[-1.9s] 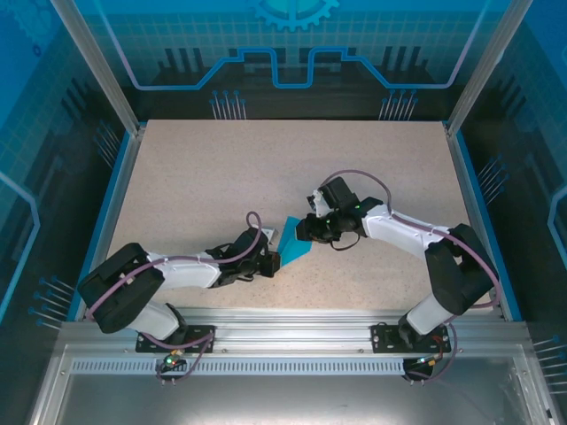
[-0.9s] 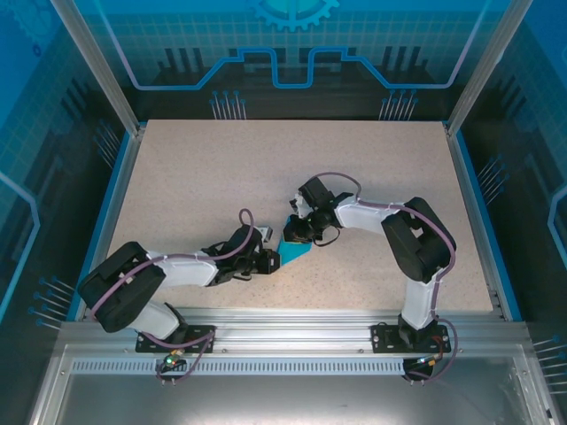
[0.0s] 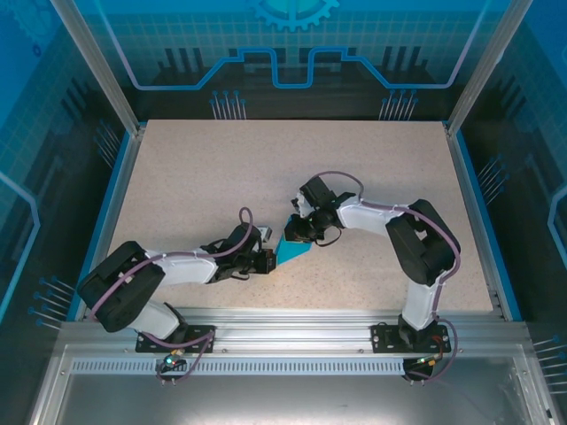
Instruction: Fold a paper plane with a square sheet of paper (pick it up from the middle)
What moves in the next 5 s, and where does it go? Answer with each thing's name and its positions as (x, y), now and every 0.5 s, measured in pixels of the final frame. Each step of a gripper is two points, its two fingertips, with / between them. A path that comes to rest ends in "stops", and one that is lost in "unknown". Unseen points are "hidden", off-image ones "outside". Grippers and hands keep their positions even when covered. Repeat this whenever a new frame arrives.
robot's left gripper: (274, 262)/(274, 262) (274, 261)/(275, 261) (268, 261)/(277, 261) (270, 257)/(278, 258) (272, 259)/(279, 261) (270, 258)/(275, 260) (274, 260)/(275, 260) (283, 264)/(284, 264) stops

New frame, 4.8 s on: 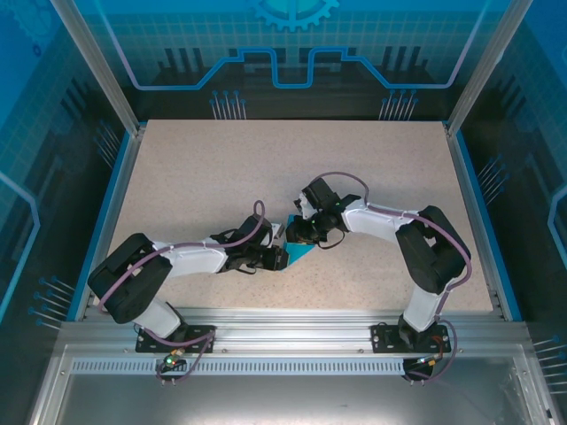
robot's left gripper: (279, 260)/(286, 261) (278, 260)/(285, 261) (279, 261)/(284, 262) (281, 261)/(282, 262) (280, 262)/(283, 263) (275, 260)/(283, 261) (280, 257)/(284, 257) (286, 257)/(289, 256) (284, 260)/(287, 260) (281, 265)/(284, 265) (264, 283)/(268, 282)

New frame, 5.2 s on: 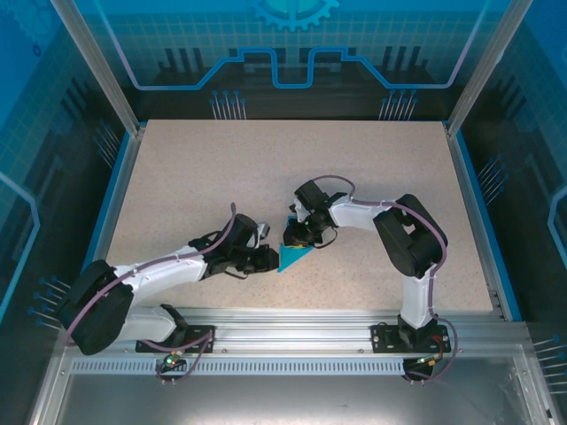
robot's left gripper: (275, 264)/(279, 264) (286, 260)/(288, 260) (286, 260)/(287, 260) (288, 259)/(288, 259) (288, 259)/(289, 259) (288, 260)/(288, 260) (286, 265)/(287, 265) (275, 265)/(279, 264) (277, 254)/(282, 253) (274, 252)/(284, 252) (272, 253)/(286, 253)
robot's right gripper: (286, 246)/(291, 246) (286, 246)/(291, 246) (291, 239)/(295, 240) (288, 242)/(291, 243) (295, 236)/(298, 236) (308, 211)/(310, 212) (318, 202)/(323, 204) (319, 240)/(327, 242) (320, 248)/(330, 250) (316, 251)/(326, 253) (313, 252)/(323, 254)

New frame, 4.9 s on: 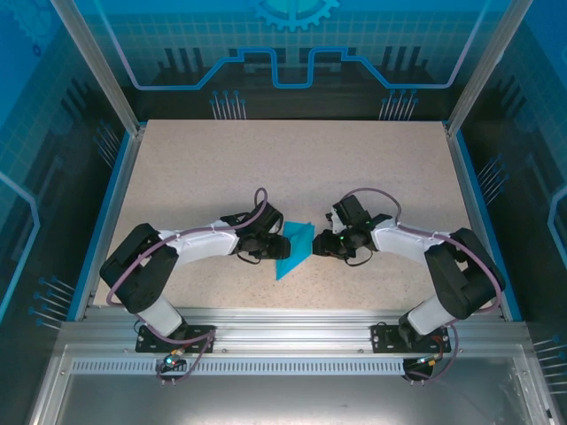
robot's left gripper: (273, 253)/(286, 253) (269, 251)/(286, 251) (266, 254)/(285, 253) (266, 258)/(285, 257) (267, 260)/(286, 259) (268, 260)/(283, 260) (268, 260)/(275, 260) (274, 259)/(285, 259) (278, 258)/(294, 258) (280, 258)/(291, 258) (272, 257)/(289, 257)

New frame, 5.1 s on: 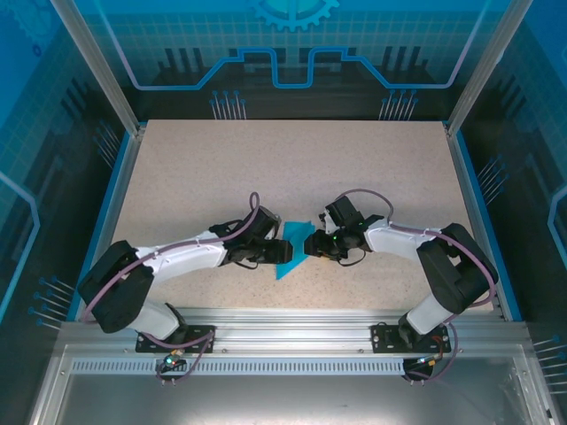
robot's left gripper: (272, 255)/(288, 255) (278, 262)/(292, 264) (286, 263)/(290, 263) (293, 260)/(293, 260) (280, 258)/(291, 258) (270, 266)/(285, 265) (273, 268)/(283, 267) (277, 267)/(288, 265) (280, 266)/(292, 265) (283, 267)/(292, 266) (284, 267)/(291, 266)

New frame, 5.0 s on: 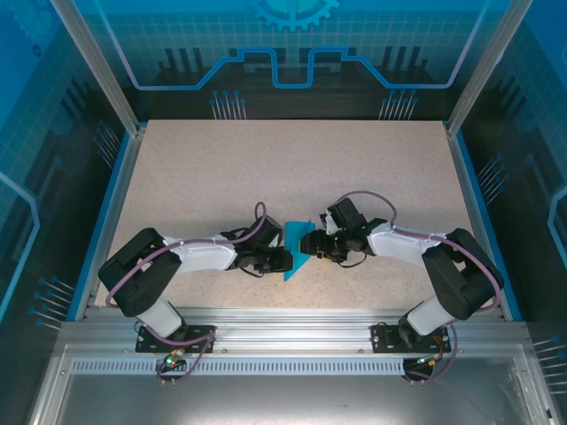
robot's left gripper: (284, 267)/(291, 266) (288, 266)/(288, 266) (290, 258)/(290, 258) (290, 257)/(291, 257) (289, 258)/(289, 258) (287, 258)/(288, 257) (273, 262)/(287, 257) (277, 269)/(288, 264) (278, 270)/(289, 265) (279, 269)/(290, 265) (288, 269)/(294, 267)
robot's right gripper: (302, 251)/(318, 256) (304, 252)/(320, 257) (301, 252)/(317, 259) (294, 248)/(312, 259) (291, 247)/(307, 257) (290, 245)/(304, 254) (294, 245)/(310, 253) (299, 248)/(304, 250) (295, 244)/(297, 245) (299, 248)/(301, 249) (299, 248)/(301, 249)

